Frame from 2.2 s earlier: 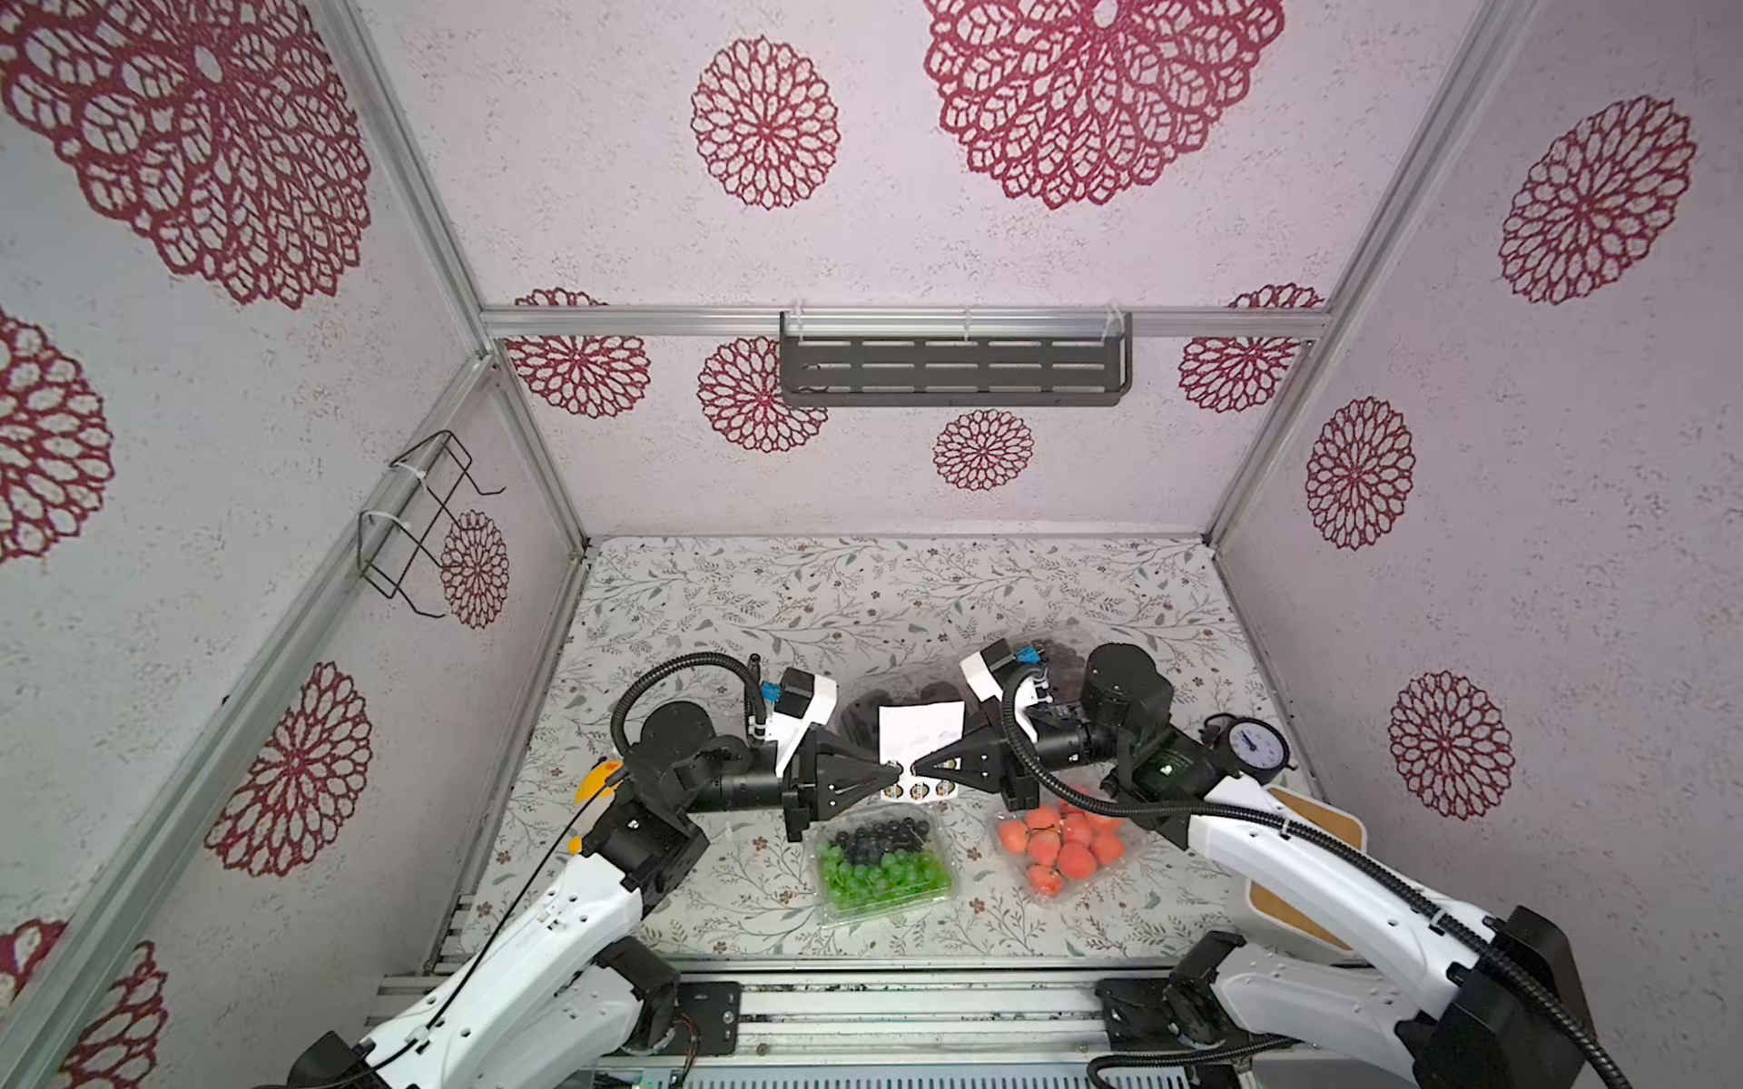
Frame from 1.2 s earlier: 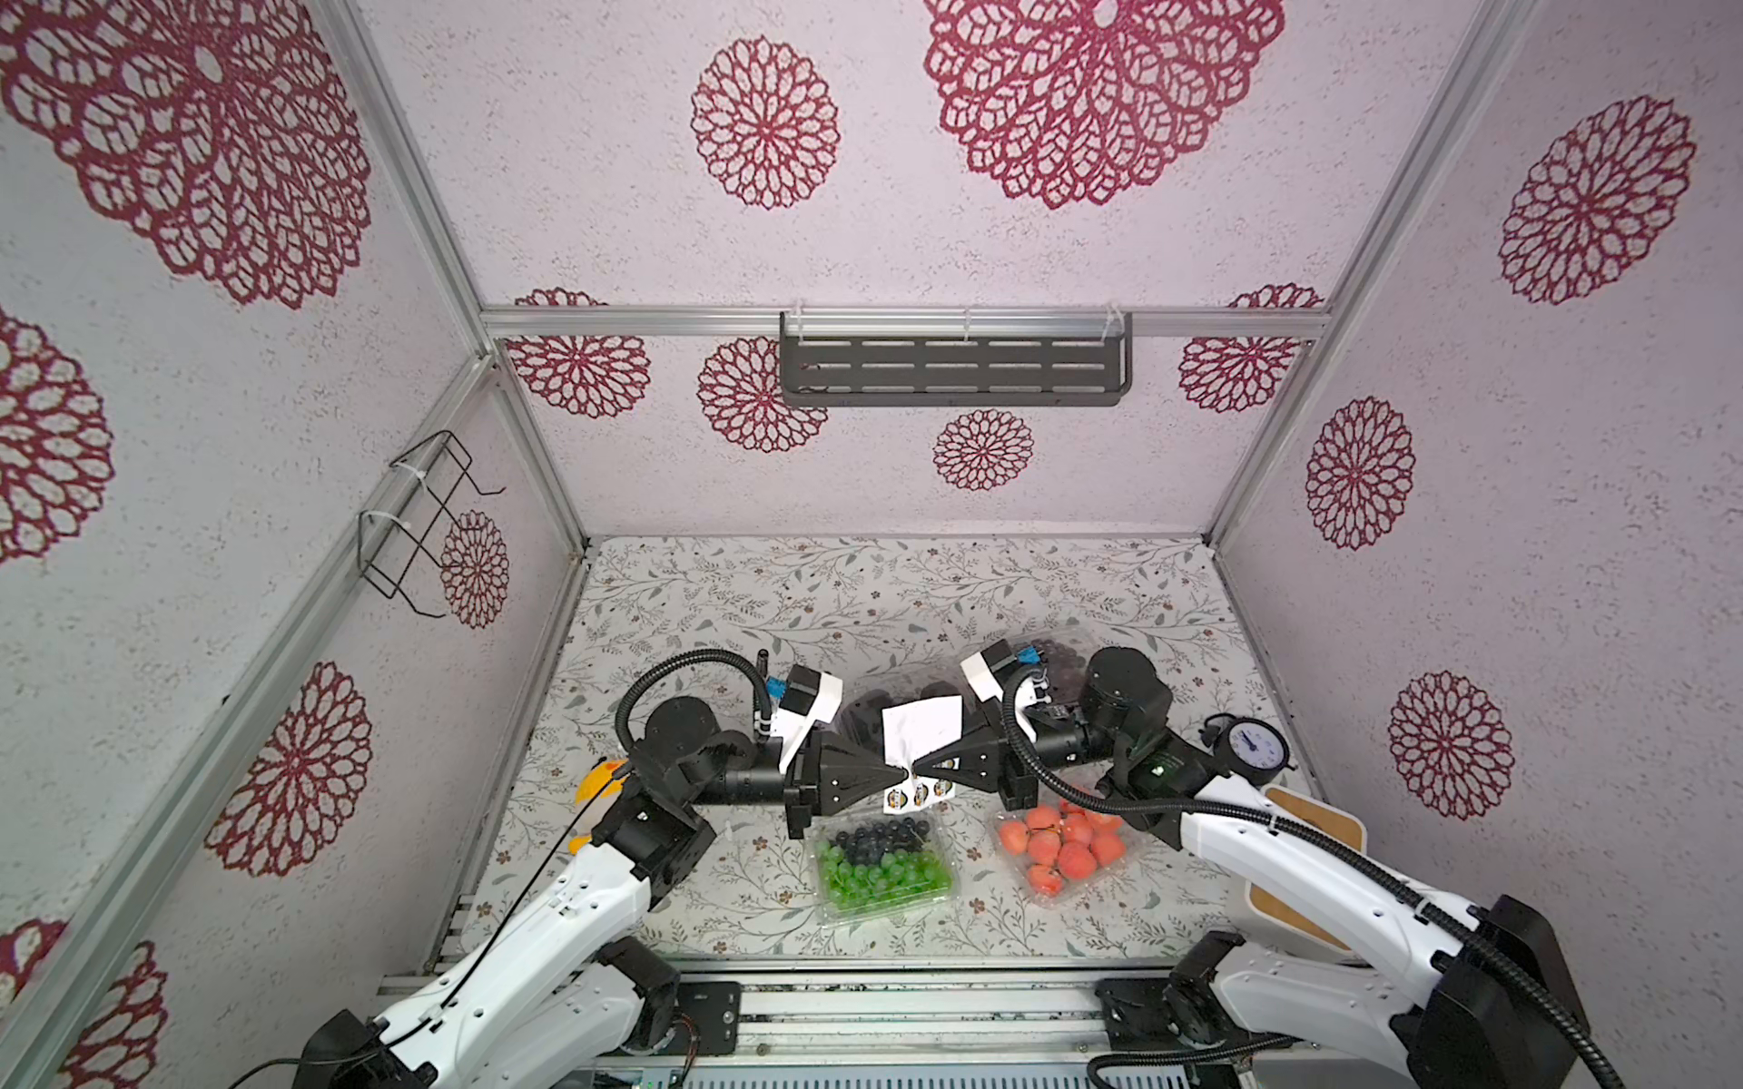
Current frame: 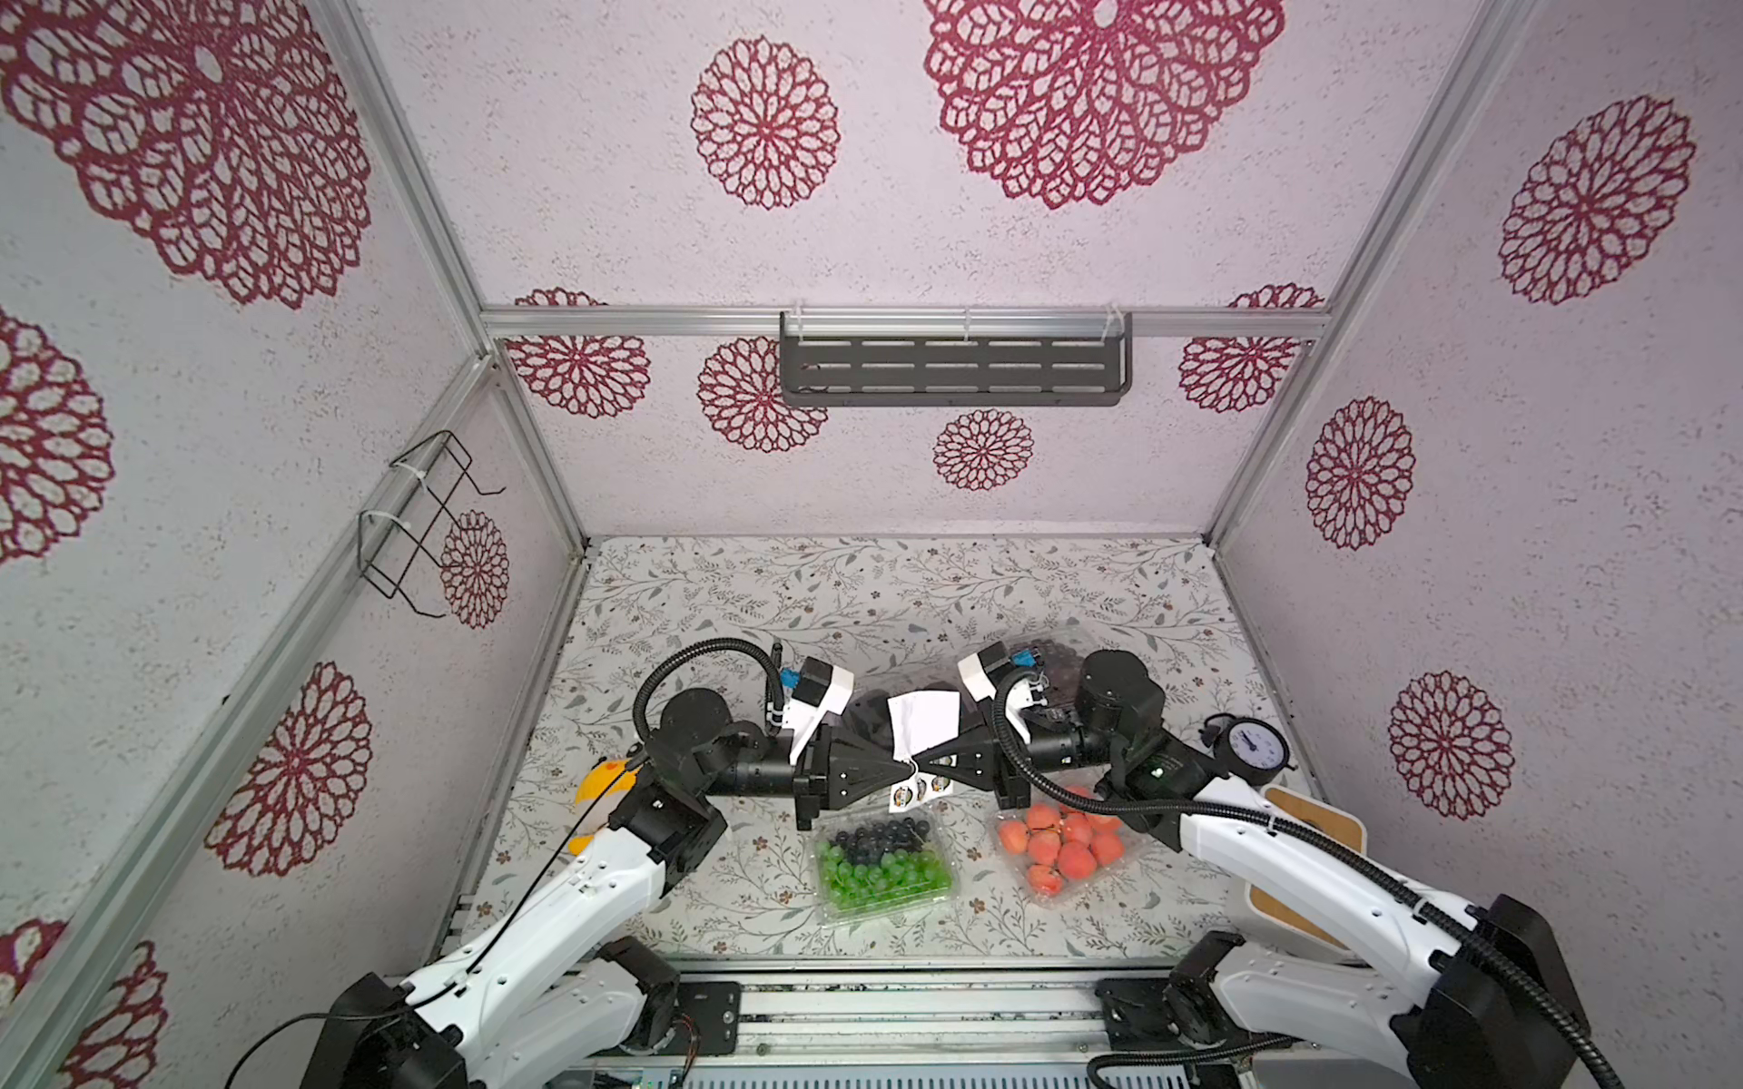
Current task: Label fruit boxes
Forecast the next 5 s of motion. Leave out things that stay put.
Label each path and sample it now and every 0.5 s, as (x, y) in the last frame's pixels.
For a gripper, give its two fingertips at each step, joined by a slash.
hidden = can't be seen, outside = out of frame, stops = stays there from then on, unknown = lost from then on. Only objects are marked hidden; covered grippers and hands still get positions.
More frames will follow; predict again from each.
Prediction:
white sticker sheet: (920, 751) (918, 751) (920, 749) (923, 749) (920, 746) (920, 741) (921, 738) (926, 740) (926, 730) (909, 706) (899, 692)
robot's left gripper: (909, 768)/(909, 769) (901, 773)/(901, 775) (903, 771)/(903, 772) (903, 766)/(903, 767) (903, 761)/(905, 771) (900, 757)/(905, 786) (905, 770)/(905, 771) (911, 777)/(912, 778) (907, 763)/(907, 765) (890, 741)/(891, 742) (888, 739)/(888, 740)
robot's right gripper: (912, 764)/(911, 763) (911, 761)/(910, 760) (910, 759)/(910, 758) (911, 768)/(909, 754) (906, 761)/(905, 753) (905, 750)/(905, 749) (903, 746)/(902, 745) (902, 749)/(900, 736) (907, 740)/(907, 717) (930, 724)/(940, 703) (882, 735)/(890, 722)

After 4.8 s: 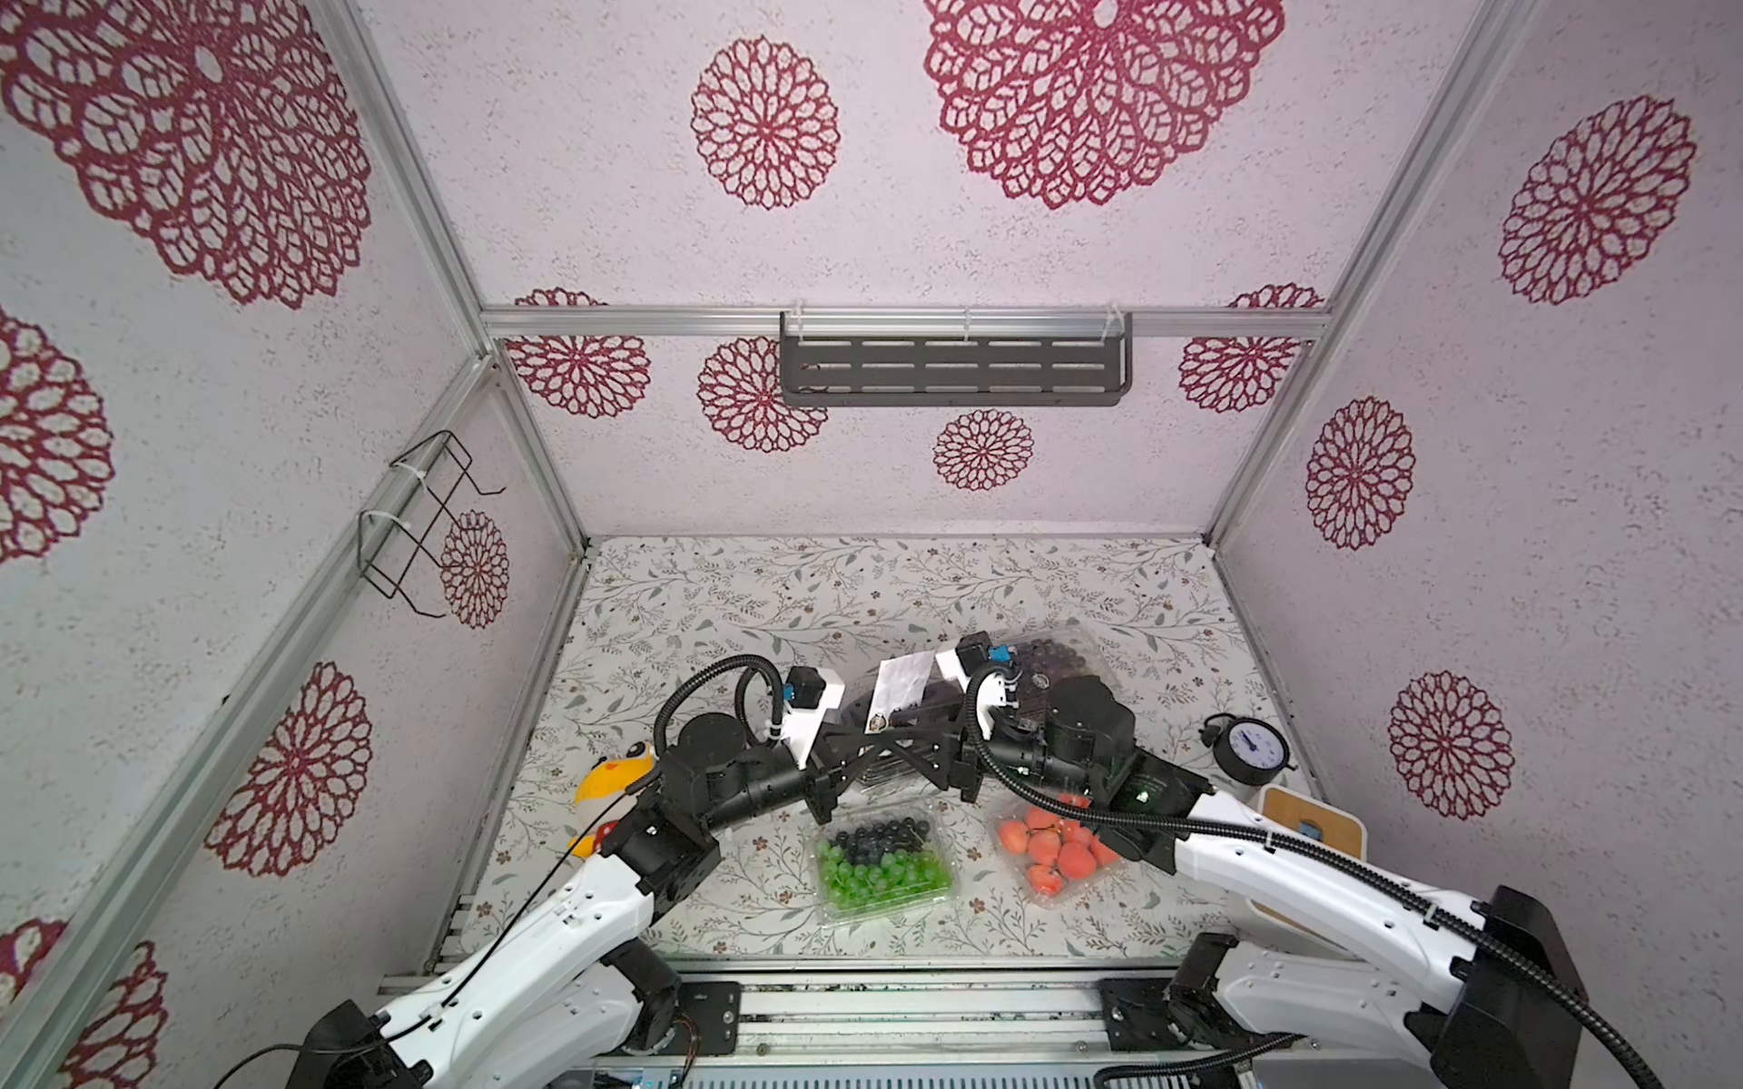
white sticker sheet: (899, 692) (890, 692) (885, 689) (887, 685) (880, 682) (876, 679) (876, 678) (864, 674) (852, 676) (856, 694) (856, 703)
round fruit sticker: (877, 721) (876, 721) (872, 719) (870, 715) (869, 711) (865, 709) (863, 711) (924, 714) (1016, 719) hidden hidden
robot's left gripper: (888, 739)/(889, 740) (888, 739)/(888, 740) (887, 741)/(888, 742) (880, 731)/(881, 731) (880, 730)/(881, 731) (880, 730)/(881, 731) (876, 725)/(877, 726) (862, 713)/(863, 713) (856, 724)/(857, 725) (859, 736)/(860, 737) (857, 744)/(858, 745)
robot's right gripper: (882, 737)/(892, 720) (878, 731)/(884, 721) (878, 721)/(879, 721) (881, 720)/(881, 719) (877, 717)/(886, 707) (869, 714)/(870, 713) (868, 710)/(868, 709) (896, 710)/(896, 709) (1051, 749)/(1051, 749) (1081, 818)/(1082, 819) (1068, 821)/(1069, 821)

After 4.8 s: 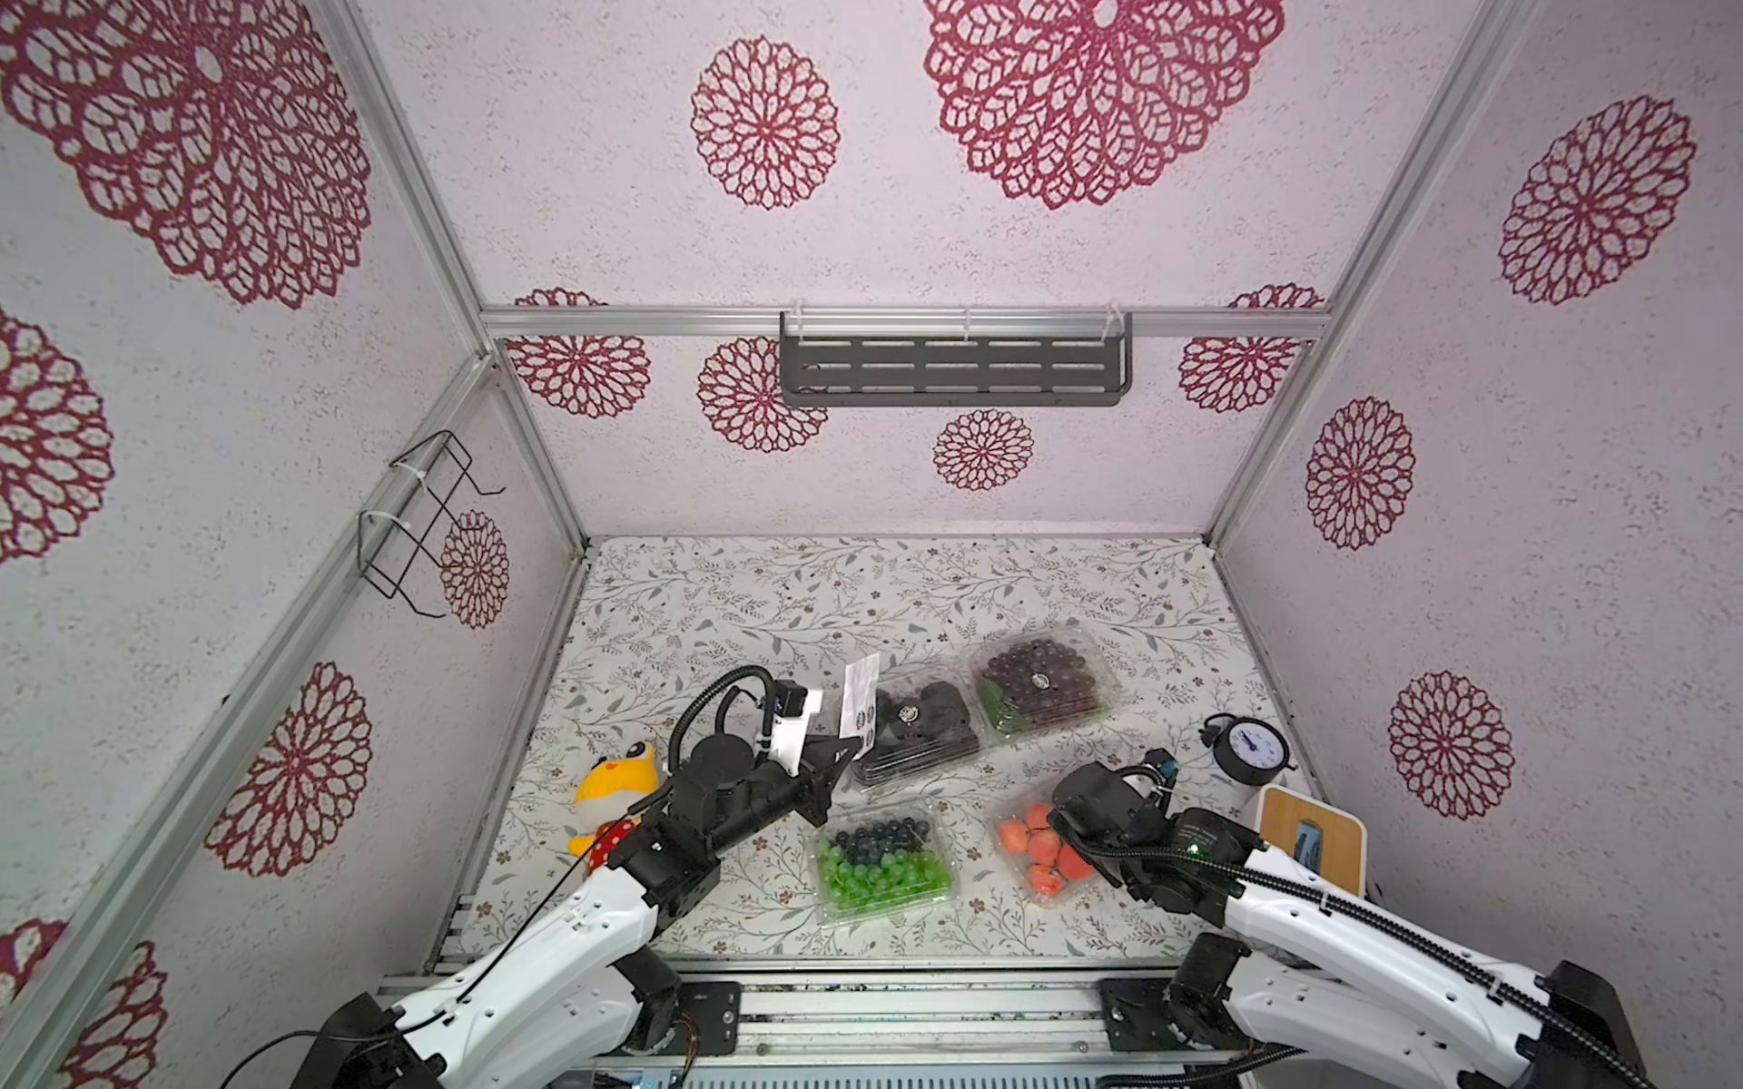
white sticker sheet: (858, 702) (852, 704) (846, 705) (797, 698) (758, 709) (750, 721) (741, 742) (733, 745) (736, 742) stops
robot's left gripper: (859, 742)/(860, 743) (854, 745)/(855, 745) (847, 745)/(848, 746) (816, 735)/(817, 736) (783, 752)/(784, 751) (761, 763)/(772, 758) (688, 790)/(749, 757) (698, 774)/(759, 746) (705, 763)/(765, 737) (716, 746)/(754, 729) (713, 751)/(767, 727)
robot's right gripper: (1070, 814)/(1071, 815) (1069, 827)/(1070, 828) (1067, 830)/(1082, 839) (1065, 814)/(1066, 814) (1072, 823)/(1073, 823) (1017, 671)/(1017, 671) (991, 659)/(991, 659) (1024, 651)/(1025, 651) stops

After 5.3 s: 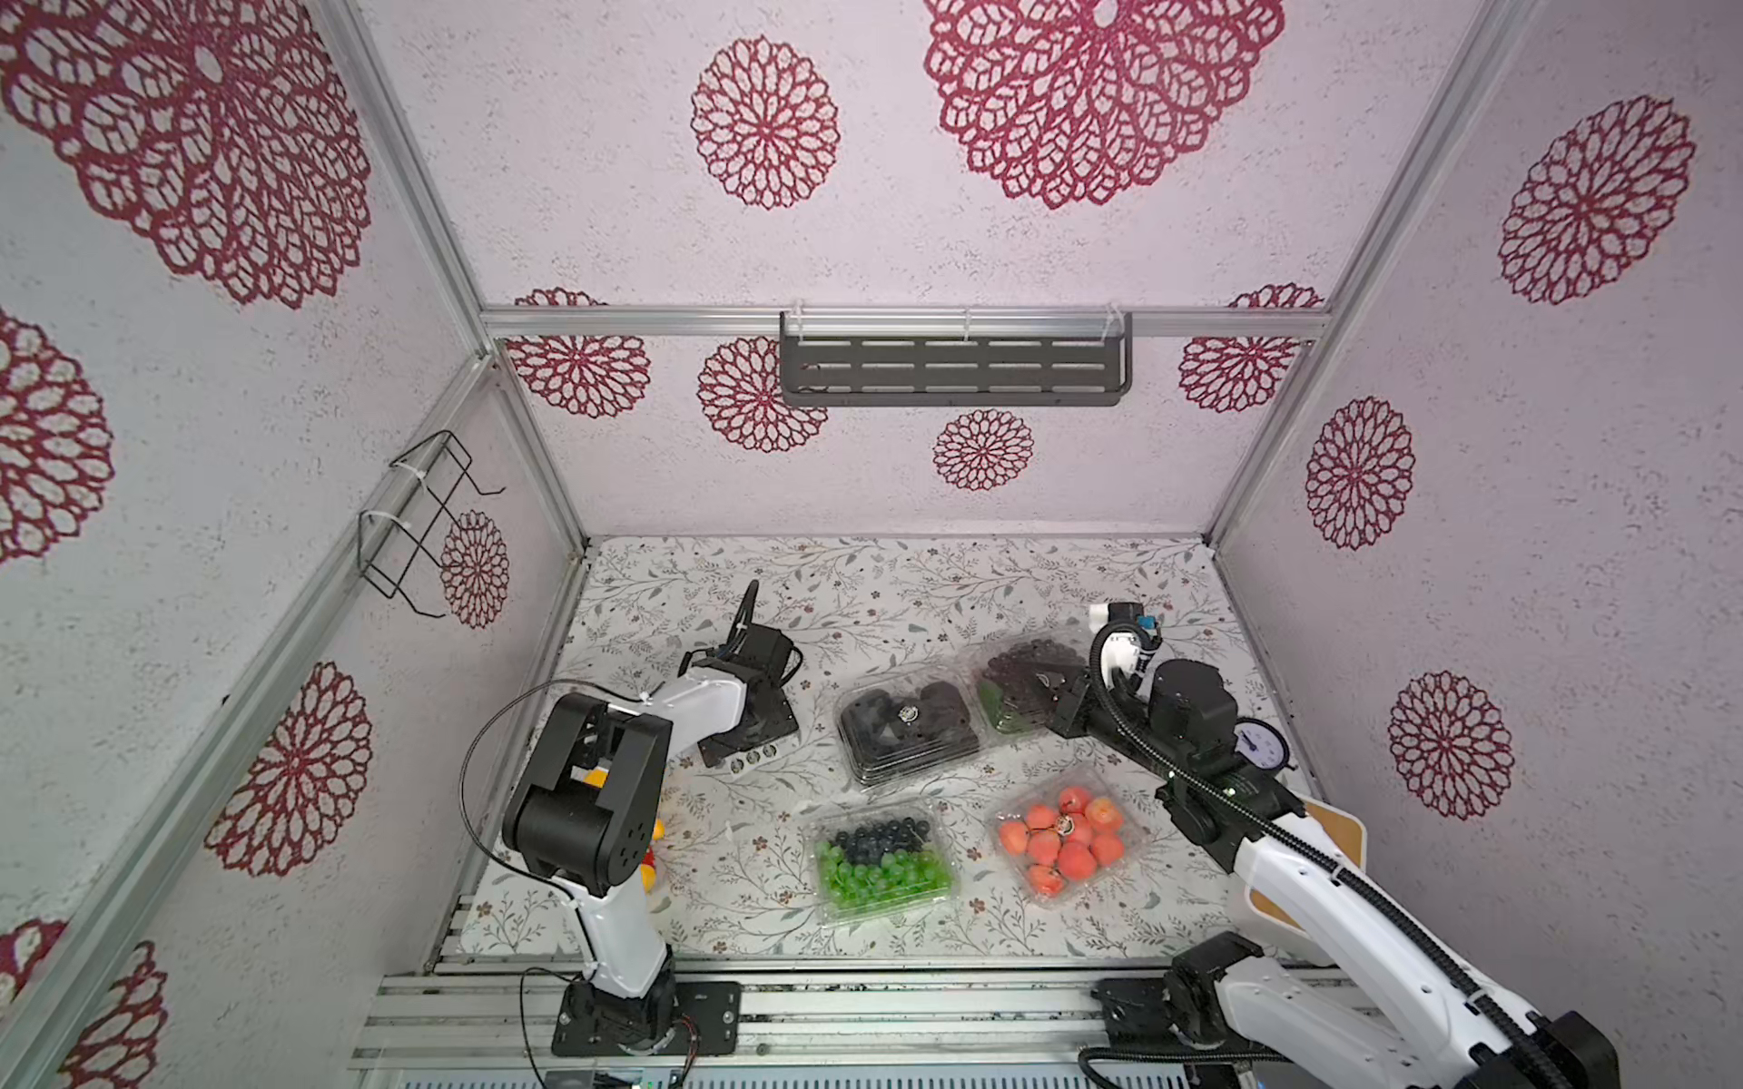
white sticker sheet: (749, 741) (746, 738) (746, 741) (795, 713) (831, 727) (853, 735) (867, 733) (888, 757) (893, 781) stops
robot's left gripper: (719, 753)/(774, 729) (724, 756)/(760, 740) (741, 771)/(753, 766) (791, 730)/(806, 728) (845, 733)/(856, 737) (849, 733)/(861, 737) (839, 729)/(880, 755) (860, 731)/(884, 799) (888, 763)/(891, 785) (888, 775)/(888, 777) (897, 770)/(898, 771)
robot's right gripper: (1022, 667)/(1023, 667) (1047, 660)/(1048, 660) (1004, 668)/(1006, 668) (902, 693)/(911, 688) (864, 704)/(869, 694) (855, 711)/(856, 703) (862, 715)/(862, 714) (914, 750)/(914, 749) (915, 761)/(915, 760) (915, 773)/(908, 744) (901, 787)/(900, 783)

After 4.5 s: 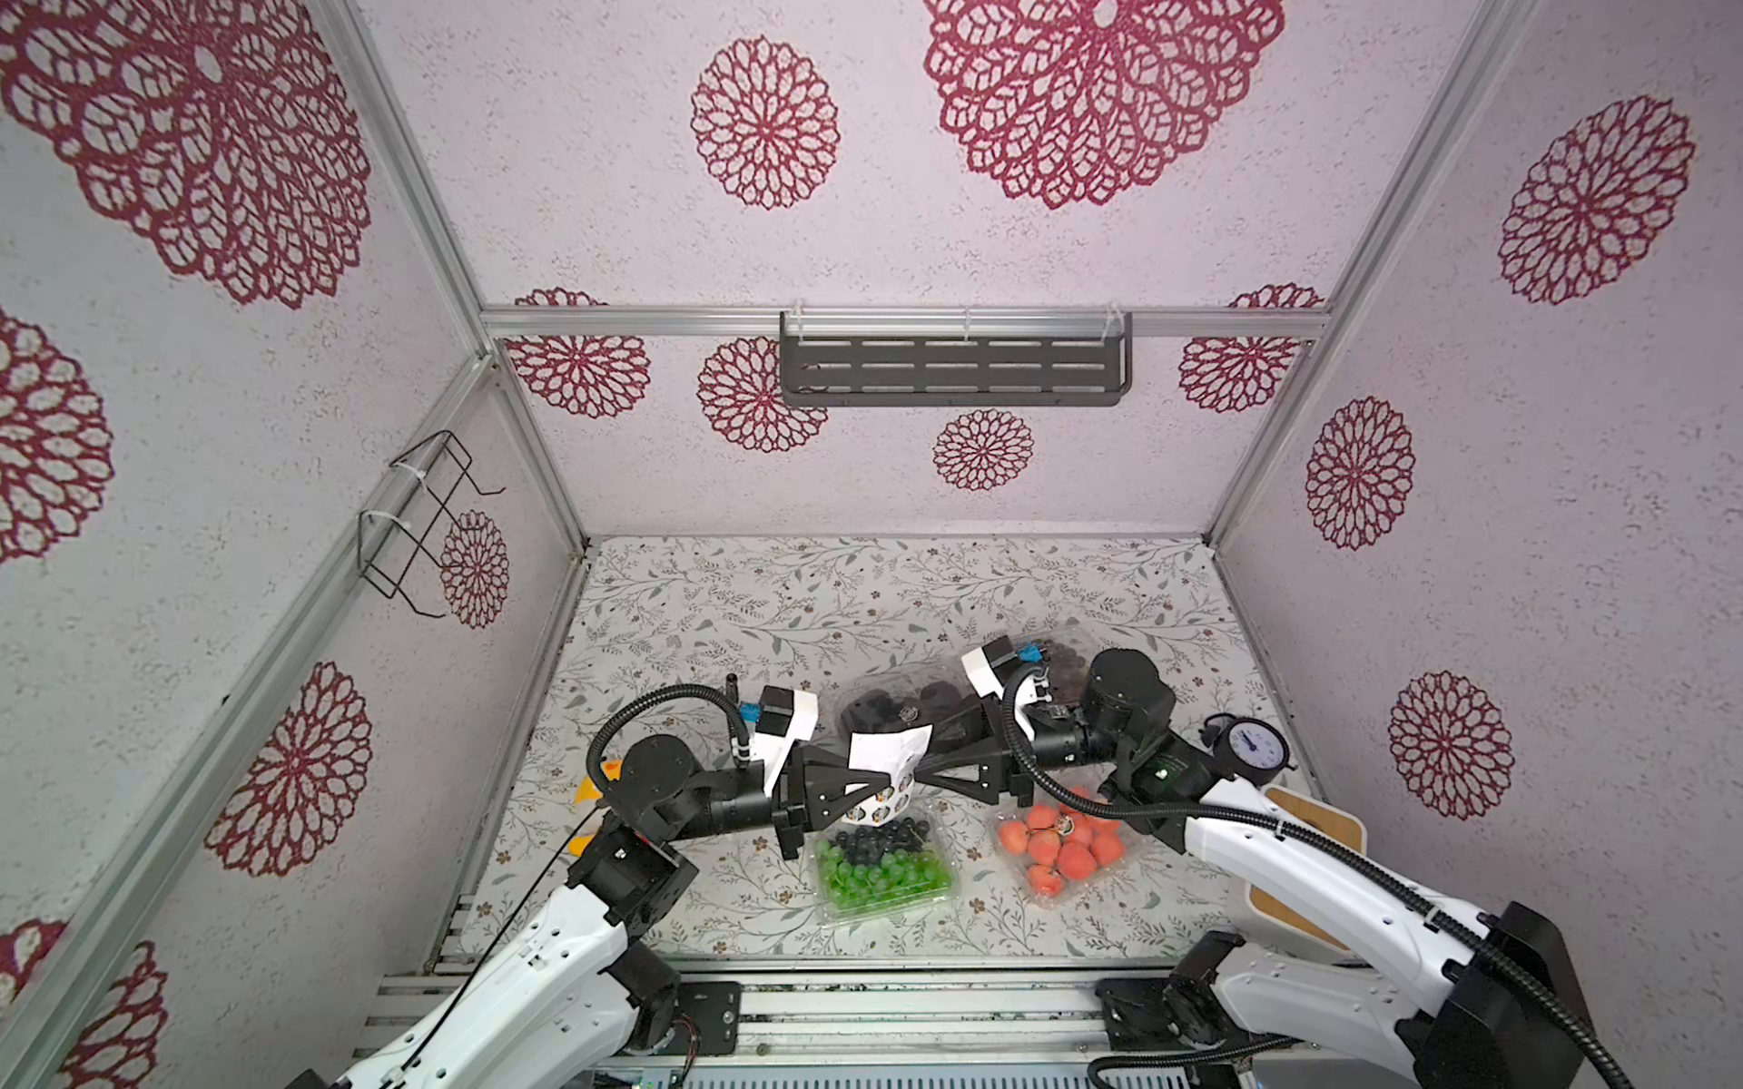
robot's right gripper: (915, 773)/(908, 744) (901, 787)/(900, 783) stops

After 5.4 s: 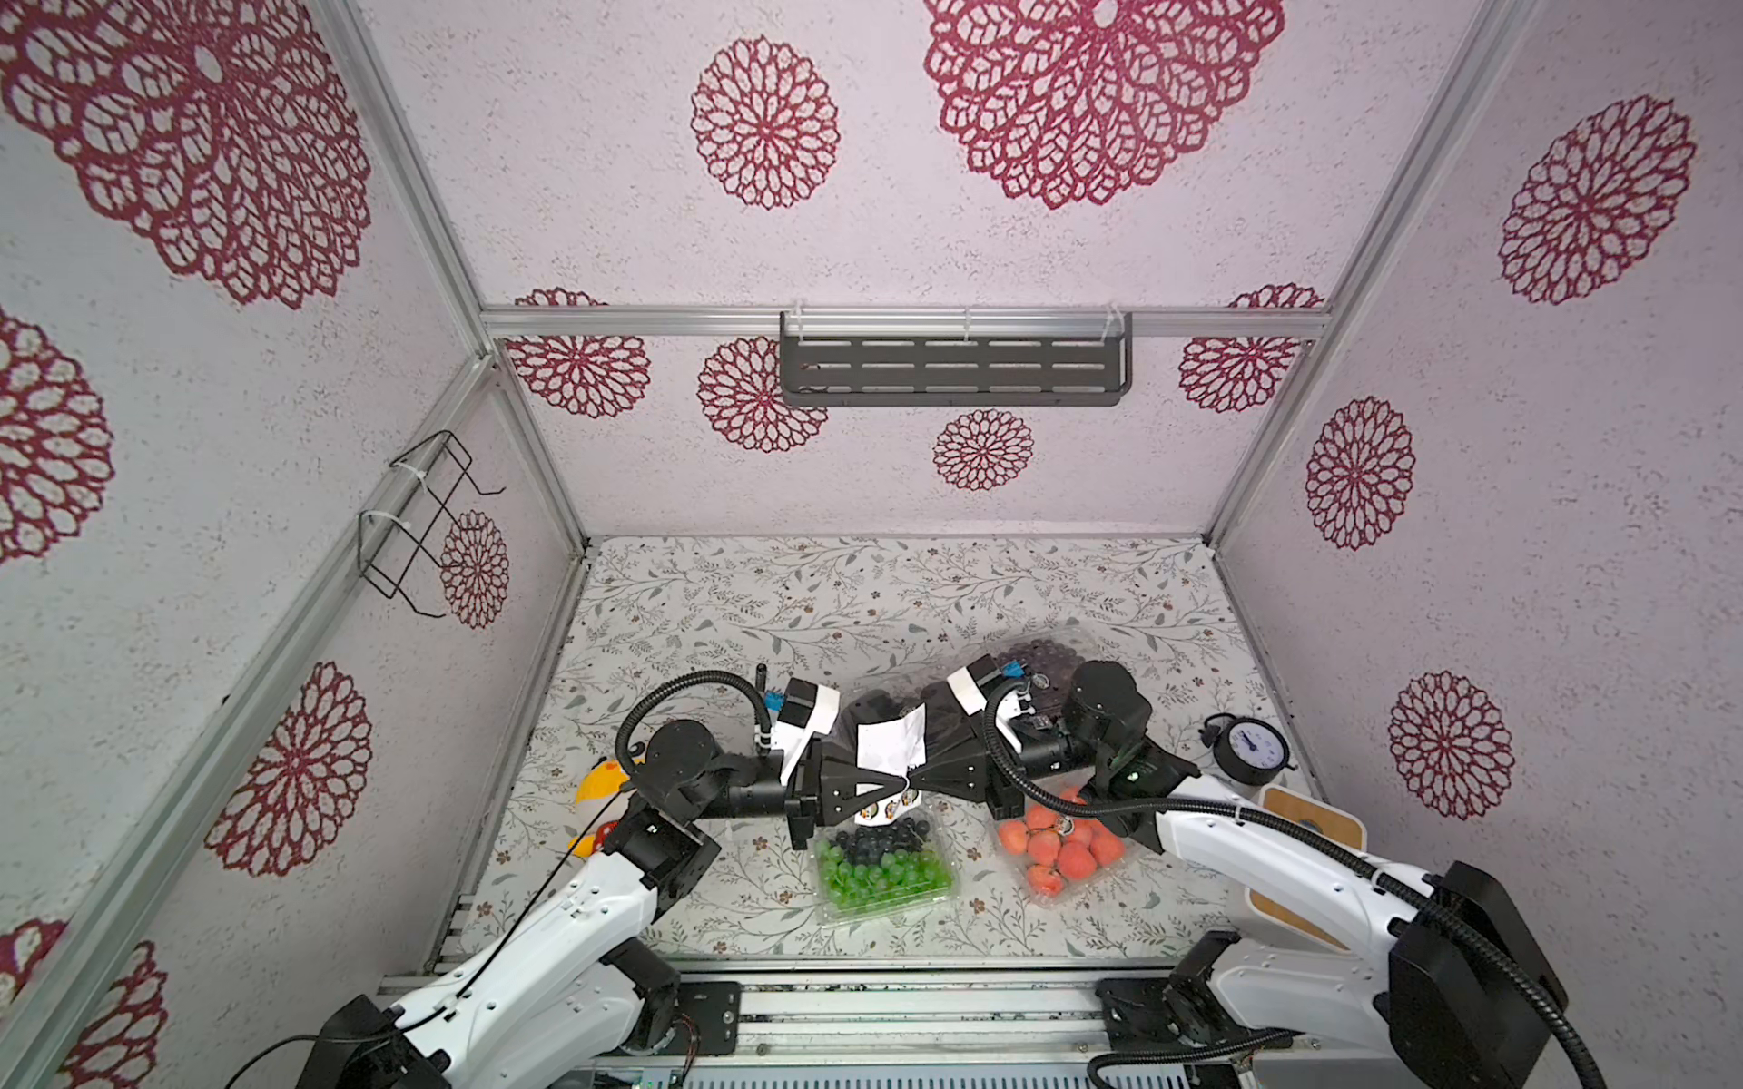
white sticker sheet: (888, 768) (888, 763) (890, 764) (893, 763) (894, 759) (897, 764) (900, 760) (902, 759) (890, 743) (879, 730) (877, 732)
robot's left gripper: (903, 783)/(903, 785) (901, 779)/(901, 781) (901, 777)/(901, 778) (901, 777)/(901, 779) (900, 772)/(900, 774) (884, 780)/(884, 784) (882, 776)/(882, 777) (887, 773)/(887, 775) (875, 746)/(875, 747) stops
robot's right gripper: (903, 782)/(903, 781) (901, 779)/(901, 778) (903, 780)/(902, 779) (905, 786)/(901, 774) (902, 776)/(902, 775) (903, 775)/(902, 774) (904, 777)/(903, 773) (906, 783)/(899, 762) (941, 742)/(949, 707) (896, 744)/(903, 727) (888, 749)/(893, 735)

